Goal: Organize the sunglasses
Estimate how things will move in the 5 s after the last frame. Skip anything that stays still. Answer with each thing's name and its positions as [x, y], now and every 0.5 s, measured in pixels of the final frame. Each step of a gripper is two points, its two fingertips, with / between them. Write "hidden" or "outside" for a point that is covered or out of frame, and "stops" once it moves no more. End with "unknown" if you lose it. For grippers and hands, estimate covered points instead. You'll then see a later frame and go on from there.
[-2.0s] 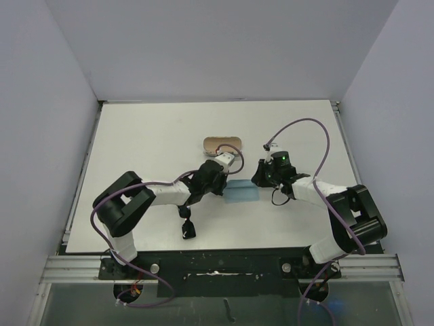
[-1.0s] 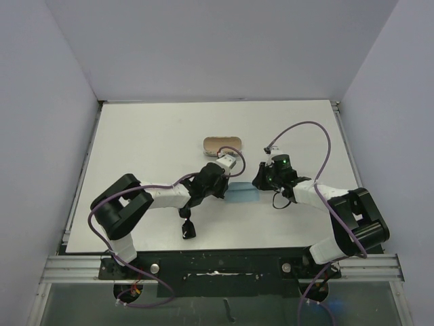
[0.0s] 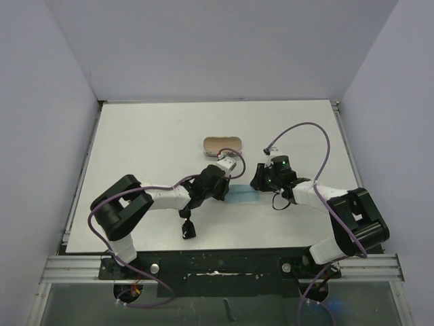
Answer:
robot's left gripper: [227, 189]/[228, 189] [228, 190]/[229, 190] [228, 192]/[229, 193] [228, 194]/[229, 194] [229, 194]/[229, 195] [227, 193]/[228, 193] [227, 193]/[228, 194] [231, 195]/[232, 195] [232, 194]/[233, 194] [225, 193]/[226, 193] [221, 196]/[225, 195]
robot's right gripper: [252, 184]/[255, 184] [251, 187]/[254, 187] [249, 187]/[252, 187] [250, 190]/[252, 190] [249, 189]/[252, 189] [249, 190]/[252, 190] [249, 190]/[252, 190] [253, 191]/[253, 191] [253, 193]/[253, 193] [252, 190]/[253, 190] [252, 188]/[255, 188]

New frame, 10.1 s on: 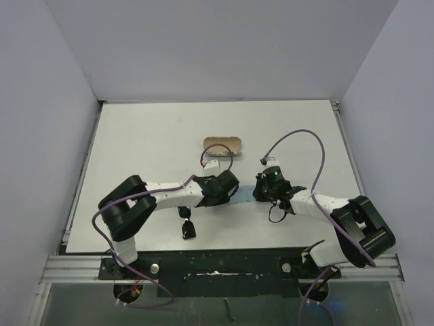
light blue cleaning cloth: [242, 194] [242, 194] [242, 194] [242, 194] [242, 194] [242, 194] [242, 193] [243, 192] [241, 185] [238, 176] [234, 165]
robot's left gripper: [218, 198]/[222, 197] [219, 198]/[223, 197] [220, 198]/[224, 197] [224, 198]/[227, 198] [225, 198]/[227, 198] [226, 198]/[226, 198] [226, 198]/[226, 198] [224, 195]/[224, 195] [223, 191]/[223, 191] [218, 181]/[218, 181] [218, 161]/[218, 161]
robot's right gripper: [255, 194]/[255, 194] [255, 193]/[255, 193] [255, 193]/[255, 193] [255, 193]/[255, 193] [255, 193]/[255, 193] [255, 193]/[255, 193] [256, 194]/[256, 194] [254, 193]/[254, 193] [253, 184]/[253, 184] [249, 175]/[249, 175] [244, 163]/[244, 163]

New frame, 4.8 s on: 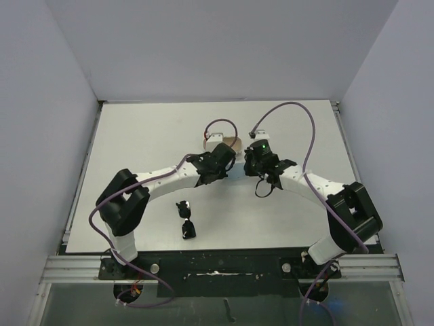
light blue cleaning cloth: [236, 172] [232, 159] [229, 150] [225, 145] [224, 146] [223, 148] [223, 149] [223, 151] [224, 155] stops
robot's left gripper: [218, 171]/[218, 171] [214, 157]/[214, 157] [214, 146]/[214, 146] [207, 143]/[207, 143] [206, 144]/[206, 144] [207, 146]/[207, 146] [207, 149]/[207, 149] [207, 150]/[207, 150] [207, 157]/[207, 157] [208, 160]/[208, 160] [208, 161]/[208, 161]
robot's right gripper: [246, 168]/[246, 168] [244, 158]/[244, 158] [242, 146]/[242, 146] [240, 143]/[240, 143] [238, 144]/[238, 144] [238, 146]/[238, 146] [238, 148]/[238, 148] [237, 148]/[237, 148] [238, 156]/[238, 156] stops

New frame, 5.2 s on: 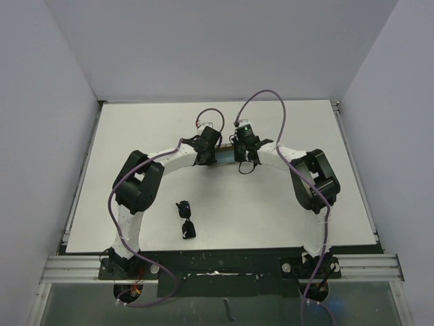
robot's right gripper: [238, 157]/[238, 157] [239, 157]/[239, 157] [238, 157]/[239, 157] [235, 158]/[239, 157] [234, 158]/[239, 157] [232, 158]/[240, 157] [231, 158]/[240, 156] [231, 157]/[241, 155] [231, 154]/[241, 153] stops

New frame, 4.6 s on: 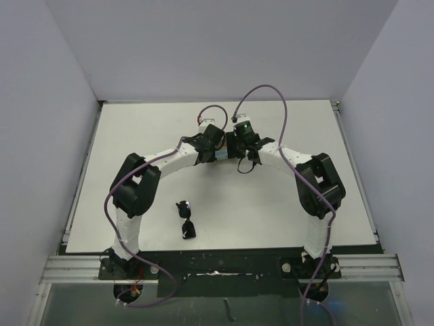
robot's left gripper: [205, 157]/[206, 157] [204, 155]/[205, 155] [198, 145]/[200, 145] [173, 158]/[174, 158] [165, 164]/[166, 163] [163, 169]/[165, 168] stops
robot's right gripper: [231, 153]/[242, 151] [231, 152]/[242, 151] [231, 157]/[243, 155] [218, 179]/[228, 175] [202, 201]/[208, 195] [191, 212]/[196, 207] [187, 214]/[191, 210] [183, 218]/[187, 214] stops

